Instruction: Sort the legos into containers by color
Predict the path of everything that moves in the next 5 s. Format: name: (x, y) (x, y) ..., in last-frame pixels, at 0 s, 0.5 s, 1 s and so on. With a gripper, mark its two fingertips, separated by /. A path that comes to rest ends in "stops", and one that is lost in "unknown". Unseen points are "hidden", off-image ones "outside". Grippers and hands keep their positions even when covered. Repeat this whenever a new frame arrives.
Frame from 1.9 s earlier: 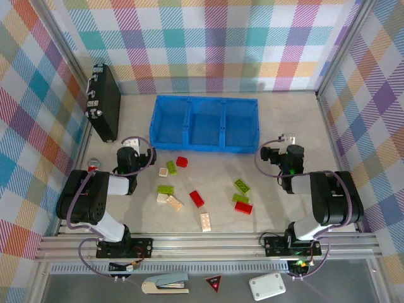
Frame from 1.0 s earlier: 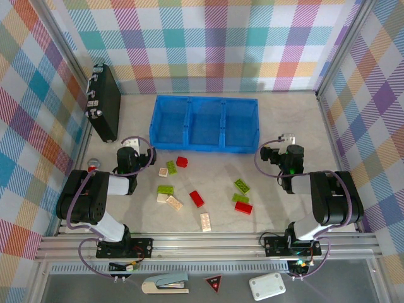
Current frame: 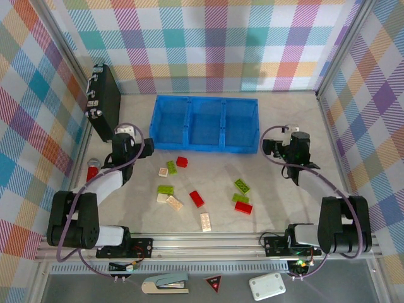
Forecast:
long red lego brick: (244, 208) (244, 208) (244, 208) (244, 208) (244, 208) (244, 208) (245, 208) (242, 193) (239, 163) (240, 141) (244, 140)
robot's left gripper: (127, 143)/(148, 140) (129, 143)/(151, 138) (132, 149)/(153, 147) (125, 152)/(148, 151) (117, 150)/(141, 149) stops
robot's right gripper: (268, 141)/(289, 142) (258, 155)/(276, 157) (239, 174)/(256, 173) (238, 196)/(258, 200) (235, 203)/(255, 211) (234, 206)/(251, 212) (236, 207)/(250, 212) (236, 196)/(251, 200) (231, 165)/(246, 167) (231, 139)/(244, 140) (238, 141)/(251, 142)

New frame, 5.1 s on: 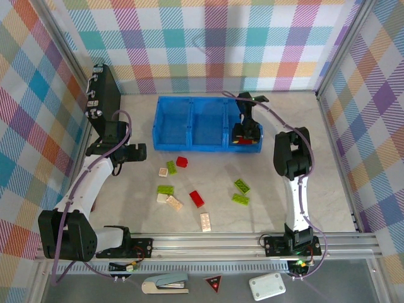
robot's left gripper: (116, 152)/(140, 152) (116, 152)/(140, 152) (116, 152)/(140, 152) (118, 154)/(141, 153) (126, 161)/(148, 157) (147, 168)/(163, 166) (154, 172)/(165, 171) (158, 172)/(168, 172) (160, 173)/(167, 173) (159, 169)/(166, 170) (161, 149)/(168, 149)
robot's right gripper: (238, 142)/(251, 142) (237, 145)/(249, 145) (235, 145)/(250, 145) (236, 139)/(251, 140) (238, 139)/(254, 139) (235, 149)/(251, 148) (233, 149)/(249, 149) (233, 148)/(249, 148) (234, 149)/(250, 149) stops

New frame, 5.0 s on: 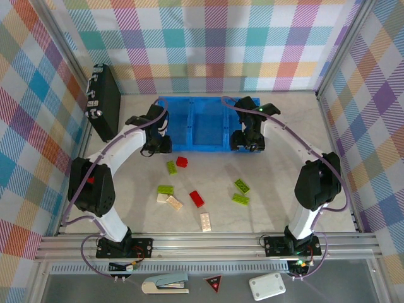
robot's left gripper: (161, 151)/(168, 151) (167, 138)/(174, 138) (171, 138)/(178, 138) (170, 141)/(178, 141) (170, 140)/(178, 140) (165, 131)/(174, 131) (156, 132)/(165, 132) (150, 146)/(160, 146) stops
robot's right gripper: (236, 149)/(252, 149) (238, 149)/(254, 149) (239, 151)/(256, 151) (240, 154)/(256, 153) (240, 156)/(257, 156) (239, 162)/(255, 167) (236, 172)/(250, 183) (237, 177)/(251, 193) (235, 179)/(248, 194) (236, 182)/(247, 194) (237, 182)/(248, 192)

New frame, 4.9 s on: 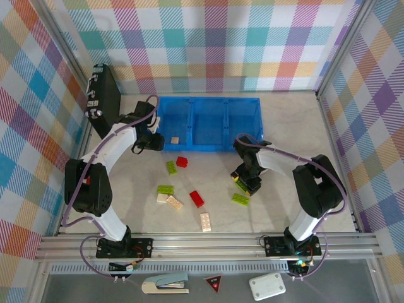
green lego brick: (242, 185) (243, 181) (238, 165) (227, 152) (216, 139) (209, 133) (209, 137) (208, 141) stops
robot's right gripper: (237, 182)/(247, 192) (236, 178)/(249, 185) (230, 163)/(243, 167) (218, 145)/(232, 146) (209, 133)/(223, 133) (202, 137)/(215, 137) (203, 141)/(216, 141) (202, 144)/(216, 144) (201, 142)/(216, 142) (200, 134)/(215, 134) (195, 137)/(211, 136)

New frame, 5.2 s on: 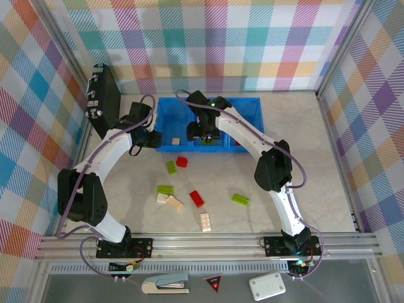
small red lego brick: (182, 162) (182, 162) (182, 162) hidden hidden hidden hidden hidden (213, 162) (234, 146) (236, 136)
robot's left gripper: (147, 140)/(157, 141) (146, 138)/(156, 139) (144, 136)/(154, 137) (139, 135)/(150, 136) (138, 132)/(149, 134) (138, 132)/(148, 133) (138, 133)/(148, 134) (139, 133)/(150, 134) (144, 133)/(154, 133) (150, 132)/(160, 132) (153, 138)/(163, 137)
robot's right gripper: (193, 139)/(209, 138) (188, 151)/(203, 149) (177, 157)/(191, 154) (181, 171)/(189, 160) (178, 165)/(183, 154) (178, 165)/(181, 156) (178, 163)/(180, 157) (186, 163)/(189, 158) (207, 159)/(212, 155) (232, 141)/(238, 140) (236, 128)/(242, 129)

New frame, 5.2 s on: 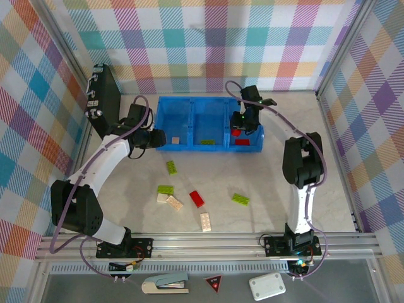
green lego brick: (172, 167) (172, 167) (172, 167) (172, 167) (172, 167) (172, 167) (172, 167) (171, 168) (170, 168) (180, 158) (186, 152)
robot's left gripper: (153, 141)/(162, 140) (153, 145)/(162, 144) (153, 145)/(163, 144) (155, 146)/(165, 145) (158, 152)/(168, 150) (166, 161)/(175, 160) (166, 168)/(175, 166) (166, 169)/(174, 167) (167, 169)/(174, 168) (172, 164)/(179, 162) (189, 144)/(196, 143)
robot's right gripper: (234, 126)/(240, 127) (233, 128)/(238, 130) (232, 128)/(239, 129) (232, 123)/(241, 126) (237, 124)/(246, 127) (242, 127)/(251, 129) (243, 128)/(252, 131) (243, 128)/(253, 131) (244, 128)/(254, 131) (246, 129)/(256, 132) (252, 131)/(262, 133)

